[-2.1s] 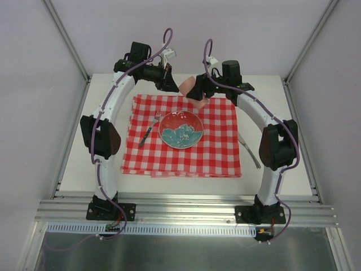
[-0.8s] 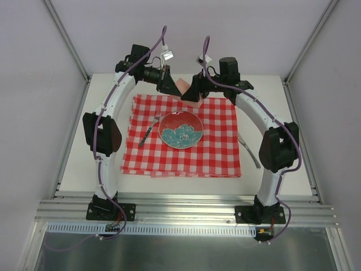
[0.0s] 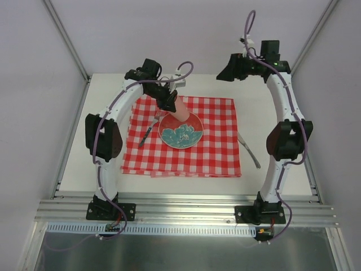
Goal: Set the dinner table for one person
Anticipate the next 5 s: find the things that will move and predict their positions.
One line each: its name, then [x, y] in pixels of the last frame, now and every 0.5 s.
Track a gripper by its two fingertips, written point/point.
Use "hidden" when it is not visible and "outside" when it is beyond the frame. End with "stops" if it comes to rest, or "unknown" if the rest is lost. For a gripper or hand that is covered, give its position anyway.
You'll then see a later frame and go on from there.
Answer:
pink cup: [178, 109] [190, 111] [197, 105] hidden hidden [215, 111] [216, 112] [217, 112] [217, 111] [216, 111] [220, 105]
robot's left gripper: [176, 110]/[177, 111] [187, 114]/[187, 115] [196, 109]/[196, 110] [206, 118]/[206, 119] [209, 119]/[208, 122] [217, 105]/[212, 124] [205, 75]/[206, 98] [150, 90]/[161, 108] [137, 113]/[151, 126] [137, 112]/[152, 122] [142, 109]/[157, 120]
robot's right gripper: [216, 78]/[225, 76] [226, 89]/[236, 88] [230, 92]/[241, 91] [234, 96]/[245, 96] [233, 97]/[243, 98] [235, 97]/[244, 99] [230, 95]/[238, 97] [213, 107]/[222, 106] [219, 99]/[229, 95] [221, 109]/[225, 108] [223, 104]/[224, 104]

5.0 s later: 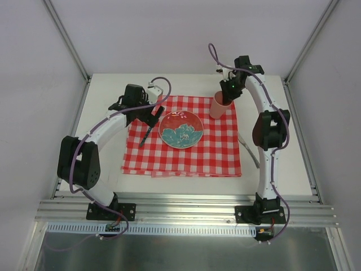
pink cup: [220, 105] [225, 99] stops
robot's left gripper: [142, 110]/[157, 121] [145, 110]/[159, 122] [147, 111]/[161, 123] [149, 111]/[163, 123] [148, 109]/[162, 121] [146, 107]/[160, 119] [146, 105]/[160, 119] [148, 103]/[162, 117] stops
robot's right gripper: [224, 103]/[225, 103] [230, 95]/[231, 95] [229, 97]/[230, 96] [222, 97]/[237, 89] [237, 89]/[254, 80] [240, 145]/[248, 140] [243, 144]/[250, 140] [243, 150]/[249, 146] [248, 147]/[249, 146] [251, 147]/[251, 147] [250, 151]/[255, 149]

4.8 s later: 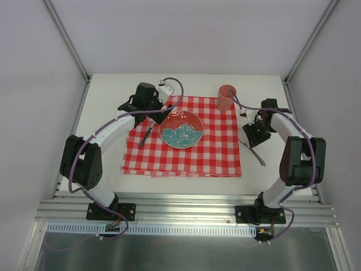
robot's left gripper: [149, 102]/[163, 115] [149, 104]/[163, 117] [149, 103]/[163, 116] [149, 103]/[164, 116] [149, 103]/[164, 116] [149, 102]/[164, 115] [149, 102]/[164, 115] [149, 102]/[164, 115] [149, 103]/[164, 116] [150, 102]/[164, 115] [155, 98]/[169, 112]
robot's right gripper: [251, 147]/[256, 144] [253, 150]/[255, 149] [254, 150]/[254, 150] [252, 146]/[258, 143] [252, 164]/[258, 161] [256, 160]/[256, 160] [252, 152]/[257, 150] [251, 156]/[256, 154] [246, 154]/[250, 152] [243, 156]/[247, 153] [243, 148]/[247, 146]

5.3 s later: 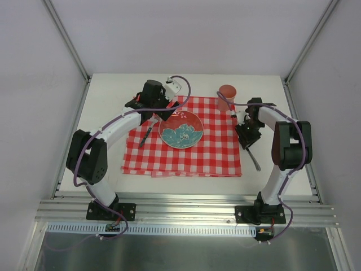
robot's right gripper: [244, 148]/[248, 146] [248, 147]/[249, 146] [253, 148]/[255, 147] [254, 148]/[257, 147] [252, 153]/[257, 151] [255, 151]/[256, 151] [254, 148]/[254, 148] [247, 148]/[253, 146] [249, 153]/[255, 150] [253, 151]/[253, 151] [254, 149]/[254, 149]

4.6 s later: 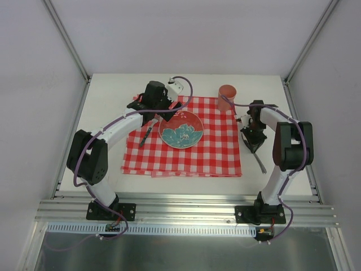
silver table knife: [254, 153] [254, 155] [255, 157] [255, 157] [255, 159] [255, 159] [254, 160] [254, 160] [252, 162] [251, 160] [249, 158]
robot's left gripper: [157, 98]/[171, 112] [157, 99]/[171, 112] [157, 98]/[171, 112] [157, 98]/[171, 112] [155, 104]/[169, 118] stops
robot's right gripper: [253, 151]/[254, 151] [252, 150]/[257, 149] [252, 157]/[257, 154] [256, 156]/[256, 156] [255, 158]/[255, 158] [255, 158]/[255, 158] [252, 159]/[258, 157] [252, 165]/[257, 163] [255, 165]/[255, 164] [250, 163]/[251, 163] [249, 163]/[249, 163]

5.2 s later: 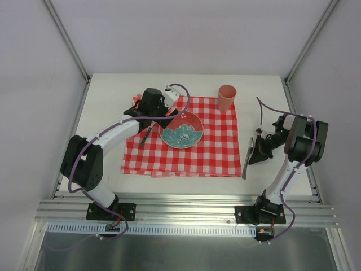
silver table knife: [248, 158] [248, 158] [248, 158] [250, 161] [252, 159] [250, 155] [249, 155] [249, 155] [250, 156] [251, 149] [249, 151]
robot's left gripper: [154, 105]/[168, 119] [155, 104]/[169, 118] [155, 104]/[169, 118] [155, 104]/[169, 118] [156, 102]/[170, 116] [157, 100]/[171, 114] [158, 99]/[172, 113] [159, 97]/[173, 111] [159, 93]/[173, 107] [166, 87]/[180, 102] [167, 88]/[181, 103]
robot's right gripper: [249, 163]/[249, 163] [246, 160]/[251, 164] [243, 165]/[249, 164] [252, 165]/[253, 164] [252, 164]/[253, 164] [249, 161]/[249, 161] [247, 159]/[254, 162] [243, 162]/[248, 160] [253, 160]/[254, 160] [251, 153]/[252, 153] [249, 158]/[249, 158]

